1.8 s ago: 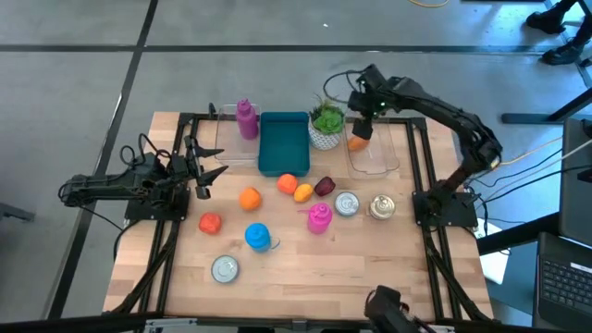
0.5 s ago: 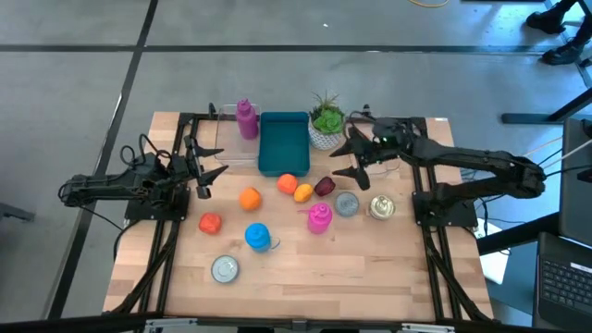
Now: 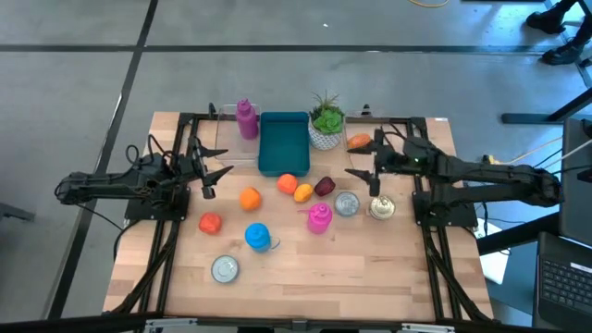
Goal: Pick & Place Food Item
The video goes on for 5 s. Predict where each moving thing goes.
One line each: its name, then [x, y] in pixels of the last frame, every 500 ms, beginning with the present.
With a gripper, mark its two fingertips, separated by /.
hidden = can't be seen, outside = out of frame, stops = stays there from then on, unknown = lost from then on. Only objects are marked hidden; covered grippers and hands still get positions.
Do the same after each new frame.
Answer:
robot's right gripper: [345, 170]/[347, 152] [353, 175]/[357, 159] [355, 176]/[358, 161] [355, 177]/[358, 162] [355, 176]/[358, 161] [355, 176]/[358, 161] [355, 180]/[356, 164] [337, 193]/[336, 175] [329, 214]/[322, 197] [323, 217]/[316, 200] [322, 215]/[316, 198]

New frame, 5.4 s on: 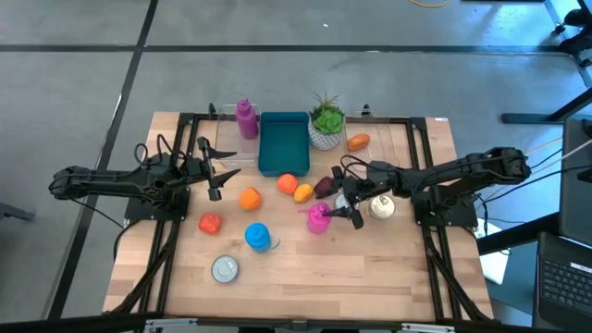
pink bottle: [319, 218] [319, 218] [319, 218] [319, 218] [317, 211] [315, 201] [313, 191] [307, 193] [302, 194] [303, 193] [304, 189]
robot's left gripper: [240, 155]/[244, 170] [240, 155]/[244, 169] [240, 155]/[244, 169] [240, 155]/[244, 169] [239, 154]/[243, 169] [236, 149]/[239, 163] [237, 158]/[237, 174] [238, 157]/[238, 173] [259, 156]/[258, 176] [285, 158]/[285, 179] [290, 170]/[287, 191]
robot's right gripper: [322, 215]/[316, 199] [321, 212]/[317, 202] [320, 211]/[318, 204] [320, 209]/[318, 205] [319, 208]/[317, 204] [312, 203]/[311, 199] [309, 194]/[309, 189] [306, 196]/[305, 191] [305, 195]/[304, 190] [305, 196]/[304, 191] [305, 189]/[304, 184]

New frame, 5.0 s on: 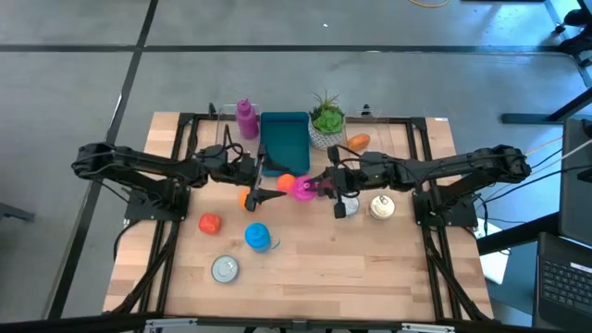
pink bottle: [304, 189] [303, 189] [302, 189] [302, 189] [302, 189] [301, 190] [300, 190] [300, 191] [292, 183] [280, 170] [262, 156]
robot's left gripper: [290, 170]/[287, 191] [297, 173]/[294, 194] [309, 177]/[305, 199] [309, 175]/[308, 196] [309, 174]/[308, 196] [309, 176]/[308, 195] [309, 178]/[308, 192] [309, 178]/[308, 192] [309, 178]/[308, 192] [301, 170]/[301, 185] [261, 141]/[262, 155]
robot's right gripper: [305, 189]/[304, 184] [304, 187]/[303, 182] [304, 187]/[303, 182] [304, 187]/[303, 182] [304, 187]/[303, 182] [304, 188]/[303, 183] [304, 188]/[303, 183] [304, 191]/[303, 183] [304, 196]/[302, 176] [306, 181]/[308, 159] [332, 183]/[335, 161]

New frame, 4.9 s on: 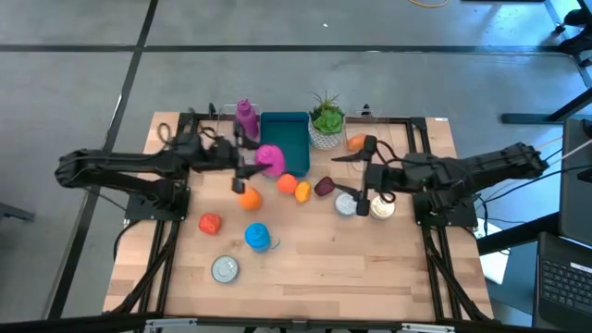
pink bottle: [270, 160] [240, 146] [233, 137] [232, 126] [231, 120] [232, 123] [236, 127] [242, 129] [248, 132] stops
robot's left gripper: [271, 147]/[272, 162] [236, 130]/[239, 143] [228, 119]/[233, 130] [222, 103]/[230, 110] [227, 101]/[236, 106] [227, 104]/[236, 109] [231, 108]/[239, 113] [240, 110]/[247, 116] [249, 114]/[256, 120] [251, 117]/[258, 123] [242, 120]/[249, 125]
robot's right gripper: [329, 184]/[332, 161] [342, 178]/[348, 156] [359, 176]/[366, 157] [364, 181]/[369, 165] [364, 183]/[368, 166] stops

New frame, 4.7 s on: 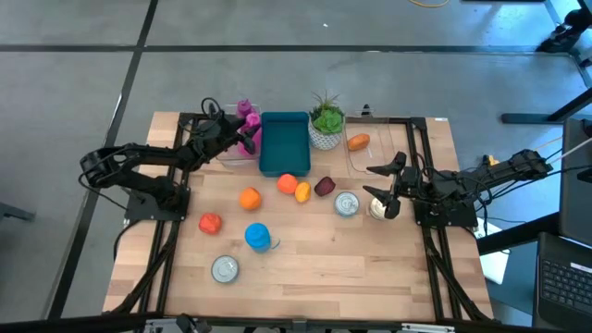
robot's left gripper: [251, 117]/[258, 123] [239, 121]/[245, 127] [240, 122]/[246, 128] [243, 123]/[249, 129] [248, 123]/[254, 129] [247, 122]/[255, 129] [248, 122]/[257, 132] [246, 118]/[255, 129] [242, 114]/[252, 126] [237, 116]/[243, 131] [230, 124]/[229, 140]

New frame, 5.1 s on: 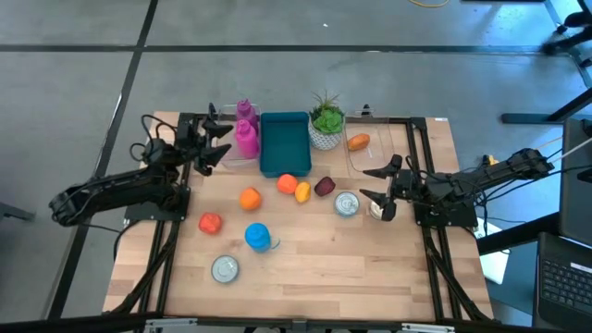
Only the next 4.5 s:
robot's left gripper: [232, 126]/[231, 143] [232, 131]/[230, 150] [240, 134]/[240, 153] [236, 141]/[237, 161] [231, 155]/[231, 176] [234, 167]/[235, 188] [239, 177]/[240, 198] [240, 182]/[239, 203] [235, 183]/[235, 204] [226, 186]/[229, 205]
robot's right gripper: [360, 190]/[363, 173] [360, 190]/[363, 173] [359, 190]/[362, 173] [359, 191]/[362, 173] [359, 190]/[363, 173] [359, 190]/[363, 173] [359, 190]/[363, 173] [360, 198]/[361, 180] [360, 201]/[360, 183] [355, 204]/[356, 188]

